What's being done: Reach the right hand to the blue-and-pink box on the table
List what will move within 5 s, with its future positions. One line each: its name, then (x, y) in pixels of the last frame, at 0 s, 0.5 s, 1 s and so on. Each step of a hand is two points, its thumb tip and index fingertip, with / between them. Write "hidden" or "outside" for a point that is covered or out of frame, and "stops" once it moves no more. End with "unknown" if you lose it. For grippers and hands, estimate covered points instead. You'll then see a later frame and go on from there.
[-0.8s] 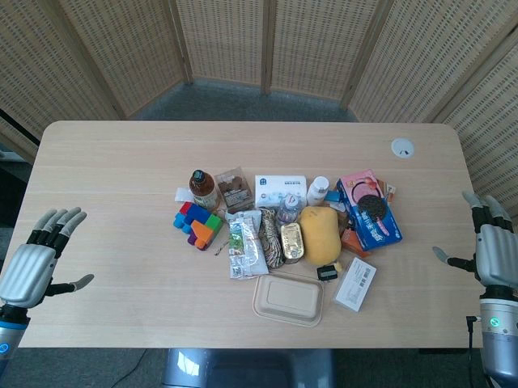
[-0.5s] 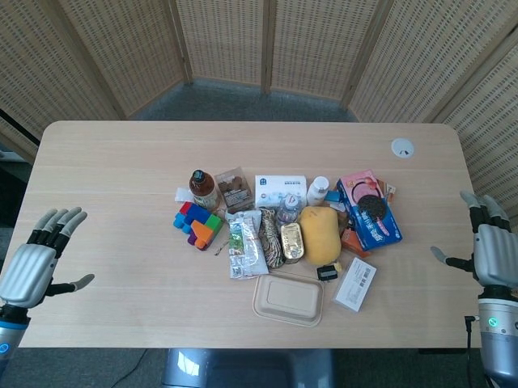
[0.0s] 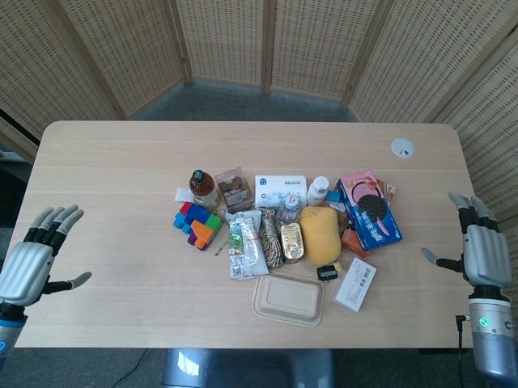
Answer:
blue-and-pink cookie box: (369, 210) (369, 210) (369, 210) (369, 210) (367, 209) (365, 208) (365, 207) (365, 206) (370, 201) (380, 189) (386, 175)
right robot hand: (422, 248)/(449, 192) (396, 250)/(419, 198) (377, 248)/(398, 201) (369, 238)/(393, 196) (364, 236)/(387, 197) (358, 238)/(380, 197) (356, 237)/(379, 195) (357, 233)/(382, 192) (364, 230)/(389, 188) (376, 221)/(402, 174) (381, 210)/(410, 160)

